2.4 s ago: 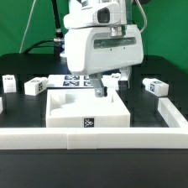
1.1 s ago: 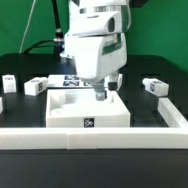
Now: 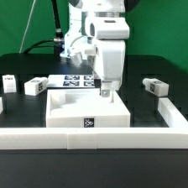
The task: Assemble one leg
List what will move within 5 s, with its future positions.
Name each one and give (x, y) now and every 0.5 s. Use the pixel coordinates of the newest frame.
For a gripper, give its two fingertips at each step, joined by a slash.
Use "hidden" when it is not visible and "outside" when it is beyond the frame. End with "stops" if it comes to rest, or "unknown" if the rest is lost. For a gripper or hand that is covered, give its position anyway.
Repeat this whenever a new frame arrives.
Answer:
white square tabletop: (85, 109) (85, 109) (85, 109) (86, 109) (89, 110) (89, 110) (109, 112) (122, 115) (129, 116) stops
gripper: (104, 96)/(97, 88) (99, 96)/(93, 87) (93, 98)/(88, 89) (94, 102)/(89, 94) (92, 98)/(91, 97) (92, 98)/(91, 97) (113, 101)/(113, 100) (129, 105)/(128, 104) (133, 104)/(133, 103) (134, 107)/(132, 101) (135, 109)/(131, 99)

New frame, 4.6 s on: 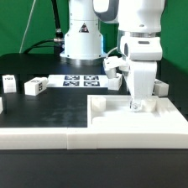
gripper: (135, 109)/(131, 100) (135, 108)/(131, 98) (137, 78)/(138, 72) (136, 78)/(143, 72) (145, 78)/(164, 74) (148, 78)/(168, 74) (148, 79)/(166, 76) (146, 81)/(164, 79) (146, 88)/(164, 84) (148, 88)/(163, 85) (151, 87)/(159, 86)

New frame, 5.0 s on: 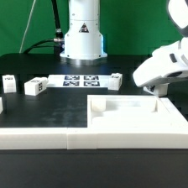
white table leg with tags: (155, 87) (146, 70) (141, 64) (127, 56) (126, 54) (130, 64) (131, 68) (149, 68) (152, 78) (164, 84) (167, 91)
gripper: (151, 87)/(159, 86) (140, 68)/(149, 66) (138, 65)/(146, 63) (122, 56)/(131, 54) (119, 53)/(128, 52) (124, 64)/(135, 65) (124, 65)/(134, 65) (141, 66)/(153, 65) (143, 76)/(156, 75) (156, 82)/(169, 79) (157, 89)/(170, 87)

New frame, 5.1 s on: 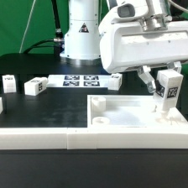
white table leg with tags: (167, 93) (166, 96) (167, 99) (166, 102) stops
gripper: (158, 91)/(171, 89) (156, 94)/(169, 92) (159, 97)/(172, 95) (156, 100)/(170, 98) (151, 102)/(174, 98) (148, 103)/(177, 98) (150, 87)/(179, 82) (157, 91)/(186, 83) (156, 91)/(185, 79) (159, 96)/(186, 86) (159, 100)/(179, 92)

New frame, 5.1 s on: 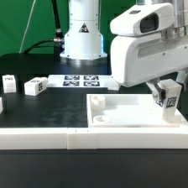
white table leg with tags: (167, 102) (165, 101) (164, 101) (163, 102) (162, 103) (162, 103) (162, 103) (162, 103) (163, 103) stops
gripper: (162, 99)/(177, 93) (162, 98)/(175, 94) (153, 97)/(170, 95) (155, 96)/(169, 97) (156, 96)/(168, 98) (150, 96)/(183, 97) (144, 99)/(182, 94) (146, 101)/(178, 94) (155, 99)/(170, 96) (154, 99)/(171, 98) (156, 98)/(168, 100)

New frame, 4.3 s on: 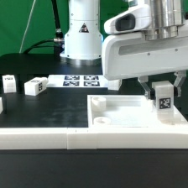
gripper: (155, 99)/(171, 97) (154, 98)/(169, 100) (158, 97)/(167, 100) (160, 96)/(169, 101) (151, 95)/(182, 100) (146, 98)/(184, 97) (149, 100)/(184, 97) (158, 99)/(175, 98) (158, 99)/(174, 100) (159, 98)/(170, 101) (161, 97)/(167, 101)

